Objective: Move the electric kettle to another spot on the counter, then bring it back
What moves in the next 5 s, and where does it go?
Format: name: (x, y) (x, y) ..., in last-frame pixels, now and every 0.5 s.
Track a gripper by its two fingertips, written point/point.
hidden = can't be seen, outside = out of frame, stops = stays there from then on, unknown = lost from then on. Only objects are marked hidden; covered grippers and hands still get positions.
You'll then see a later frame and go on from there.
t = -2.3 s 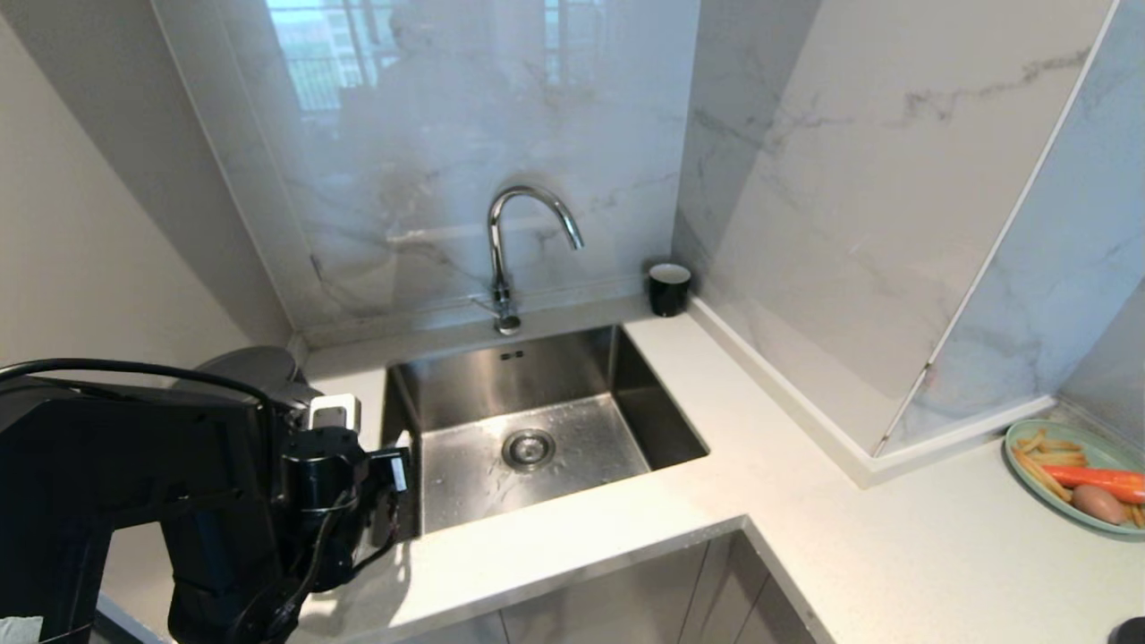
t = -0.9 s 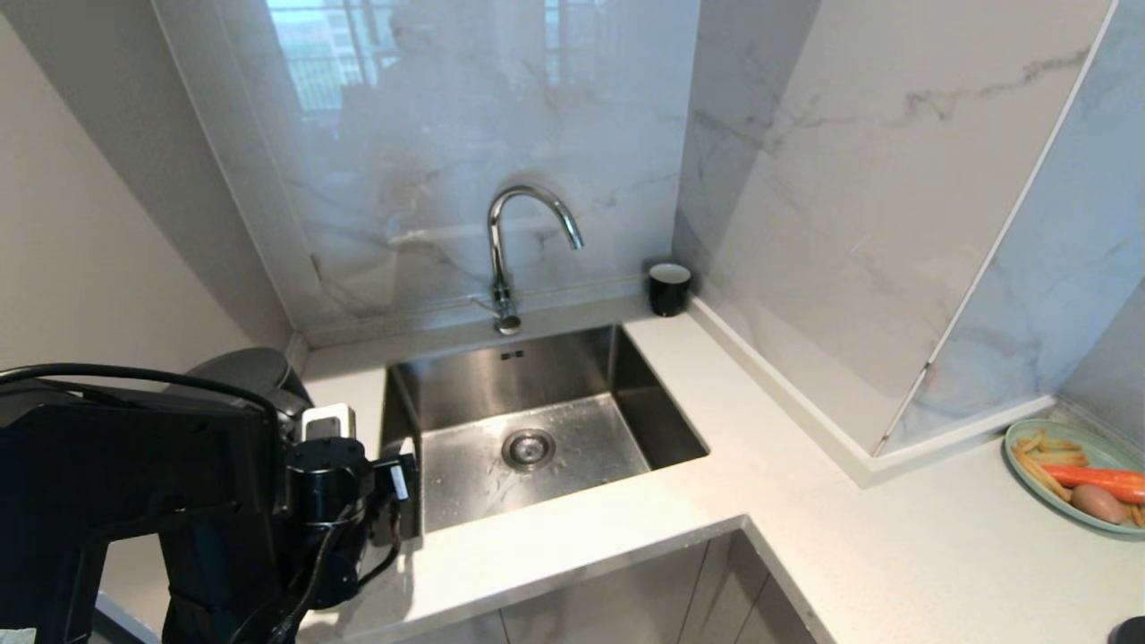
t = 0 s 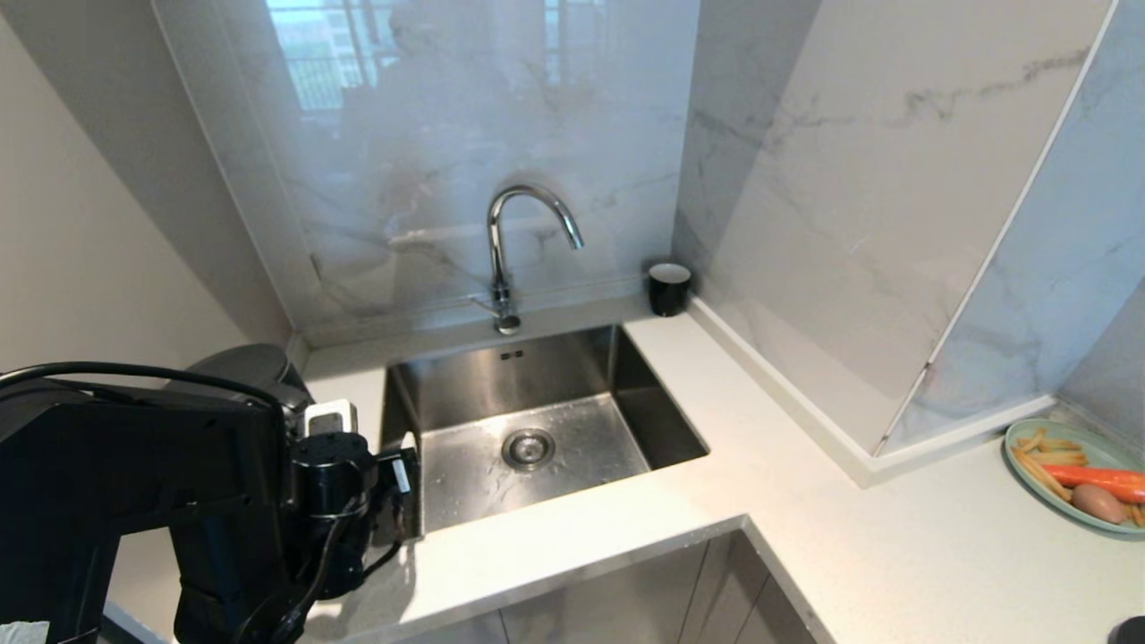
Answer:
black electric kettle: (267, 438) (274, 437) (277, 435) (277, 435) (283, 428) stops
robot's left gripper: (317, 458)/(395, 436) (327, 461)/(405, 436) (329, 455)/(407, 429) (329, 454)/(408, 428) (329, 453)/(408, 427) (327, 454)/(407, 427) (322, 471)/(405, 446) (309, 486)/(401, 462) (289, 488)/(387, 463) (222, 443)/(341, 426) (13, 430)/(179, 405)

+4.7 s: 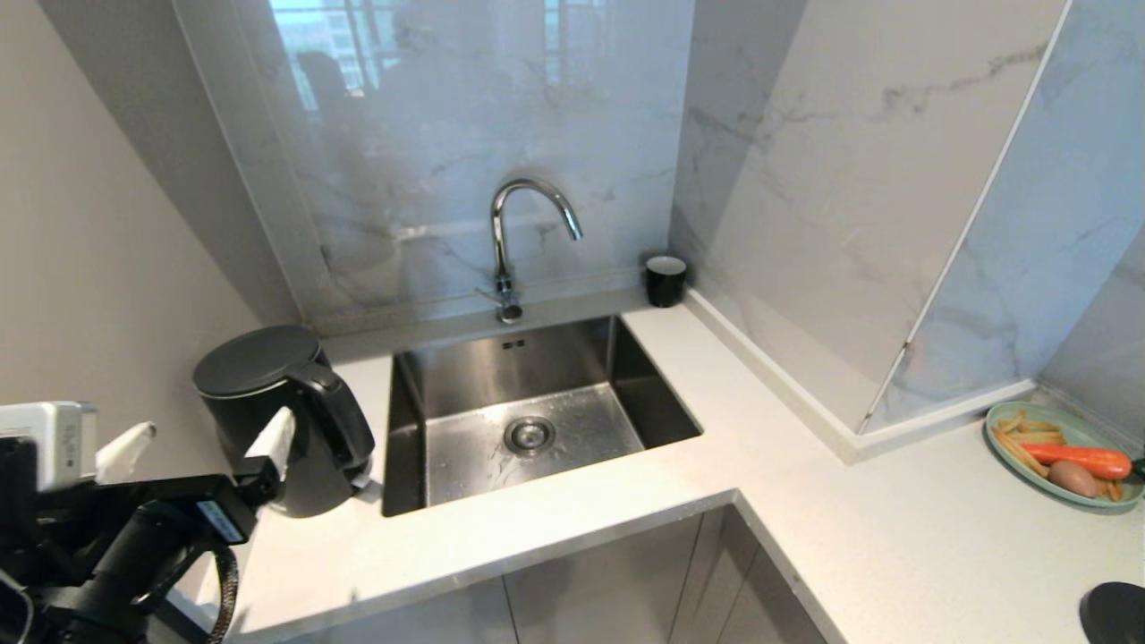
black electric kettle: (286, 422) (286, 422) (286, 422) (286, 422) (286, 422) (286, 422) (286, 422) (286, 422) (273, 428) (177, 470) (80, 512)
robot's left gripper: (147, 433)/(284, 414) outside/(32, 414) outside outside outside outside outside outside outside outside outside

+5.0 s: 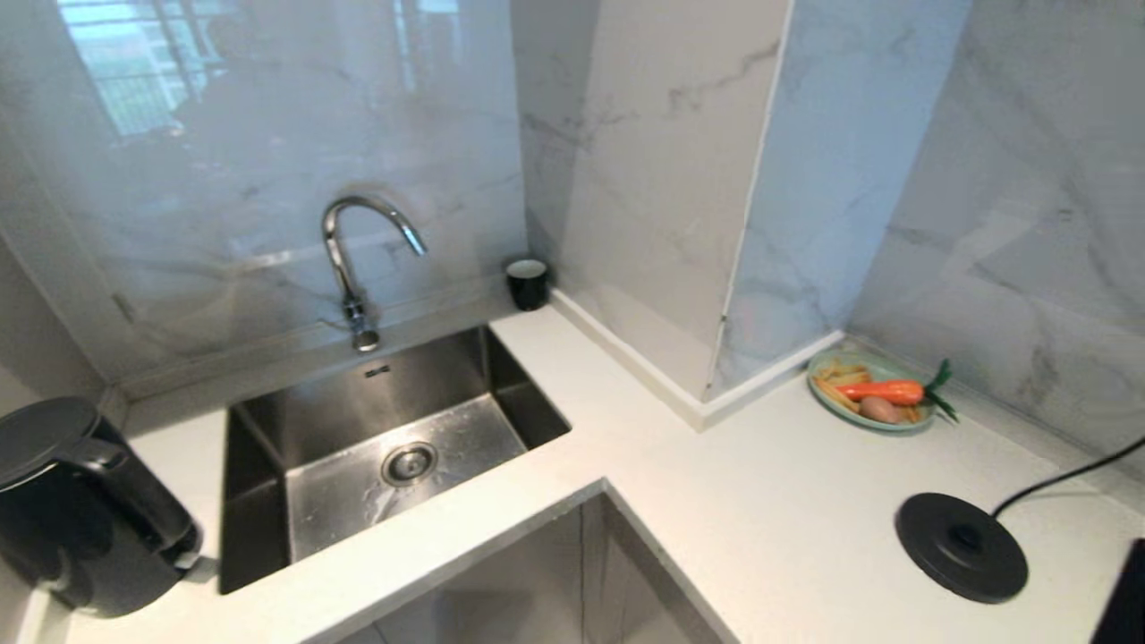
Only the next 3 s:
black electric kettle: (80, 512) (46, 561) (12, 611) stops

